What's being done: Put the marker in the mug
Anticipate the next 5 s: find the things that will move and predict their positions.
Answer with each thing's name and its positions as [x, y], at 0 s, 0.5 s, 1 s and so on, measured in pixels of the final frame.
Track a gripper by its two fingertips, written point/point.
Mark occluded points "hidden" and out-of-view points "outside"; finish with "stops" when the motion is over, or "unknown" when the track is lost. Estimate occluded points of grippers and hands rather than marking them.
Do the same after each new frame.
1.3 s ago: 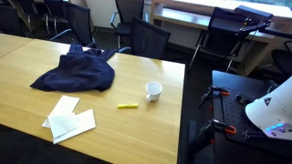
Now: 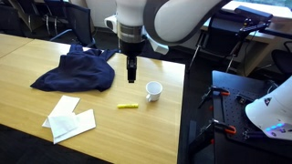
yellow marker: [128, 106] [128, 106] [128, 106] [128, 106] [127, 105] [124, 99] [121, 89] [125, 82] [130, 78] [136, 74] hidden
gripper: [131, 65]/[131, 81] [120, 81]/[119, 95] [121, 95]/[121, 108] [123, 99]/[124, 111] [123, 104]/[124, 110] [119, 99]/[118, 101] [119, 86]/[118, 89] [124, 80]/[122, 82] [126, 78]/[123, 78] [136, 73]/[133, 73] [159, 68]/[156, 67]

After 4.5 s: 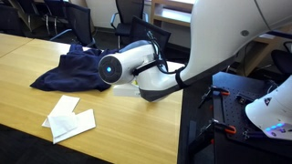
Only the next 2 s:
yellow marker: [136, 74] hidden [162, 75] [158, 80] hidden
gripper: [138, 73]/[135, 73] [161, 68]/[158, 67] [166, 74]/[163, 72] [159, 78]/[156, 76] [155, 83]/[150, 81]

